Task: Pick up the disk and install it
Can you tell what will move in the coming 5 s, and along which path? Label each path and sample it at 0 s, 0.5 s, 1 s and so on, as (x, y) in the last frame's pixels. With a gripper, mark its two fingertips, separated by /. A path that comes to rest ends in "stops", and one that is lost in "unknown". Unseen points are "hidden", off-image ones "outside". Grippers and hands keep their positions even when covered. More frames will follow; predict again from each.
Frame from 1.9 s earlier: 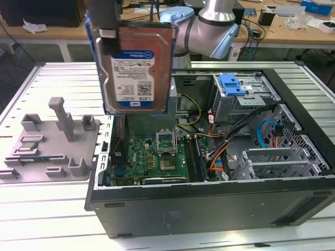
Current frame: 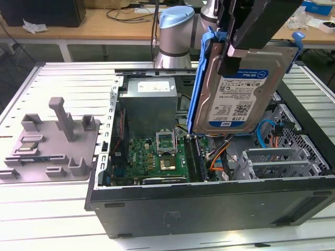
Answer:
hard disk in blue caddy: (240, 87) (240, 87) (240, 87) (240, 87) (242, 86) (246, 86) (252, 87) (263, 88) (275, 89) (286, 91) (294, 91)
gripper: (220, 63)/(225, 75) (220, 63)/(225, 75) (220, 63)/(225, 75) (219, 63)/(225, 75) (221, 63)/(226, 75) (222, 62)/(228, 74) (229, 63)/(235, 76) (243, 65)/(250, 78) (255, 67)/(263, 80) (268, 69)/(277, 82) (284, 70)/(294, 83)

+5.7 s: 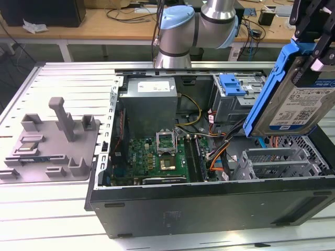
hard disk in blue caddy: (306, 92) (307, 92) (317, 93) (318, 93) (320, 93) (321, 94) (321, 96) (320, 97) (319, 99) (318, 101) (317, 102)
gripper: (290, 70)/(300, 84) (291, 70)/(302, 84) (299, 71)/(310, 85) (303, 71)/(314, 85) (304, 71)/(315, 85) (305, 73)/(316, 86) (304, 74)/(315, 88) (303, 76)/(314, 90) (303, 78)/(313, 91) (302, 80)/(312, 94) (301, 83)/(311, 96)

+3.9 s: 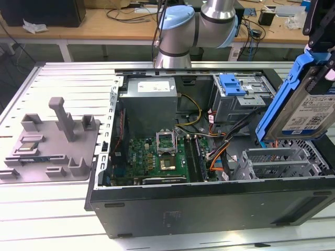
hard disk in blue caddy: (319, 98) (318, 100) (317, 102) (316, 104) (314, 106) (313, 108) (313, 108) (311, 109) (310, 109) (309, 110) (308, 112)
gripper: (303, 78)/(313, 91) (303, 79)/(313, 93) (301, 82)/(311, 96) (300, 85)/(310, 99) (299, 87)/(308, 101) (298, 89)/(307, 103) (297, 89)/(307, 103) (296, 90)/(305, 103) (294, 91)/(303, 105) (293, 93)/(302, 107) (292, 94)/(301, 108)

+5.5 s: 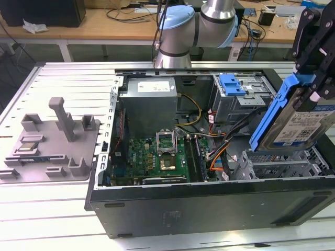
hard disk in blue caddy: (307, 113) (307, 114) (306, 115) (305, 117) (305, 119) (303, 121) (302, 123) (300, 126) (299, 129) (297, 131) (295, 133)
gripper: (292, 95)/(301, 108) (292, 96)/(300, 110) (291, 97)/(300, 111) (291, 100)/(299, 114) (290, 101)/(299, 115) (289, 103)/(297, 117) (287, 108)/(295, 121) (286, 110)/(294, 124) (284, 113)/(292, 126) (283, 115)/(290, 129) (281, 118)/(288, 132)

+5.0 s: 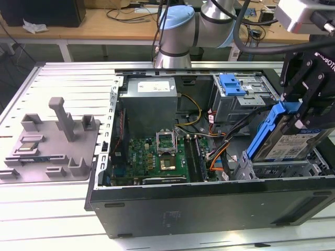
hard disk in blue caddy: (295, 133) (294, 135) (293, 137) (291, 139) (290, 141) (288, 143) (272, 166) (269, 170) stops
gripper: (281, 118)/(288, 132) (279, 121)/(287, 134) (278, 123)/(285, 136) (277, 125)/(284, 138) (275, 128)/(282, 141) (274, 129)/(281, 142) (273, 126)/(283, 146) stops

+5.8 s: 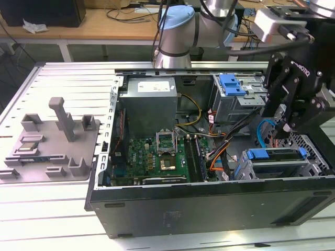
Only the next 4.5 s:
gripper: (267, 117)/(279, 137) (267, 117)/(279, 135) (267, 117)/(280, 133) (270, 114)/(283, 130) (272, 114)/(284, 129) (274, 114)/(285, 129) (275, 113)/(287, 126) (276, 112)/(288, 125) (278, 111)/(291, 123) (281, 110)/(294, 122)

